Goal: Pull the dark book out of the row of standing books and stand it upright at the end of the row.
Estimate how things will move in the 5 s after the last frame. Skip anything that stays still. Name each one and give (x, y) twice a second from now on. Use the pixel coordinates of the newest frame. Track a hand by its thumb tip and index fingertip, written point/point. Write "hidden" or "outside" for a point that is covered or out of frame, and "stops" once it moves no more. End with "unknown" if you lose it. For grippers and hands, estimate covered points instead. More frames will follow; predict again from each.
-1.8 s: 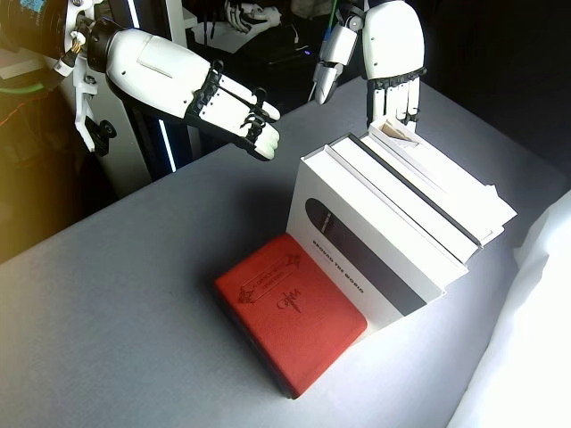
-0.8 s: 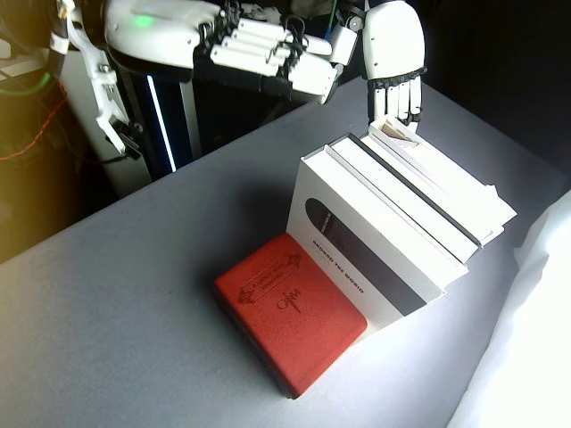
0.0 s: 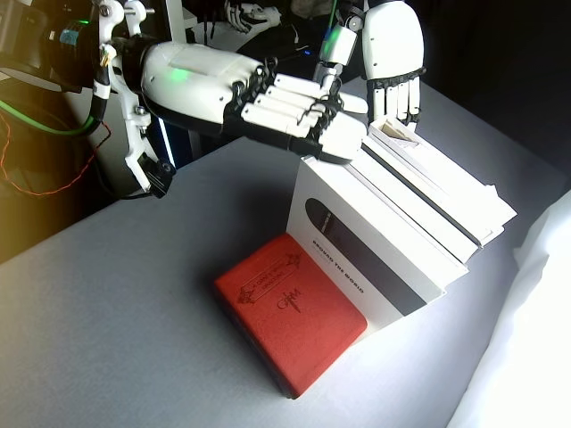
dark hardcover book: (381, 228) (381, 228) (381, 228) (381, 228) (381, 228) (381, 228) (381, 228) (378, 224) (371, 213) (372, 214) (377, 220)
white book with black stripe: (356, 249) (356, 249) (356, 249) (356, 249) (356, 249) (356, 249) (356, 249) (354, 247) (349, 237) (352, 237) (356, 243)
left robot hand: (277, 111)/(367, 108) (282, 116)/(373, 112) (285, 119)/(376, 116) (283, 121)/(375, 118) (280, 126)/(371, 125) (276, 129)/(367, 129) (273, 129)/(363, 129) (267, 122)/(354, 123) (257, 109)/(342, 112) (260, 109)/(345, 111) (270, 111)/(358, 112)

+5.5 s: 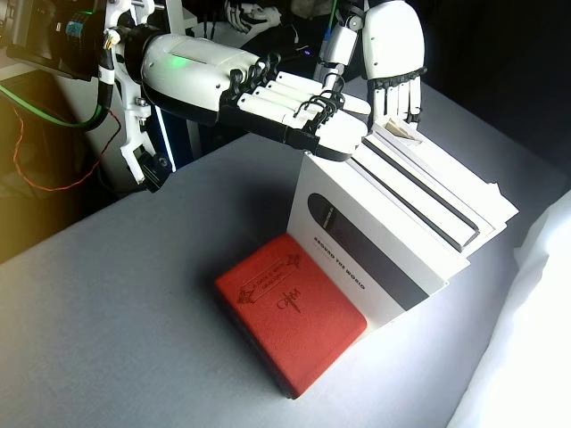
dark hardcover book: (379, 223) (379, 223) (379, 222) (368, 206) (351, 181) (332, 163) (311, 167) (290, 171) (281, 178) (281, 184) (283, 188)
left robot hand: (278, 109)/(369, 110) (274, 117)/(363, 121) (272, 117)/(360, 123) (263, 103)/(346, 110) (245, 83)/(322, 91) (224, 79)/(292, 90) (207, 102)/(263, 113) (190, 125)/(235, 135) (184, 141)/(224, 151) (185, 149)/(225, 161) (184, 147)/(225, 162)

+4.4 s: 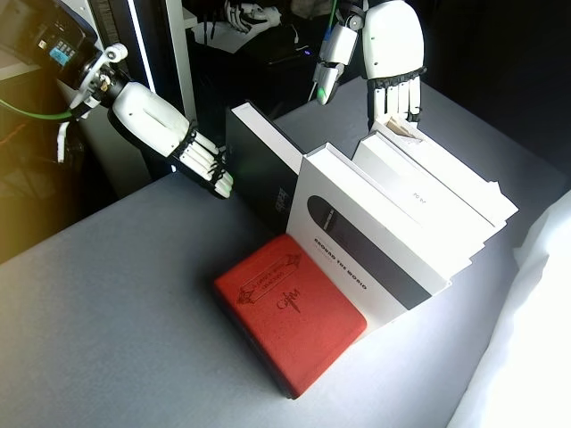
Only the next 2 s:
left robot hand: (186, 150)/(225, 160) (184, 147)/(225, 162) (183, 143)/(226, 161) (189, 125)/(232, 142) (195, 104)/(242, 123)

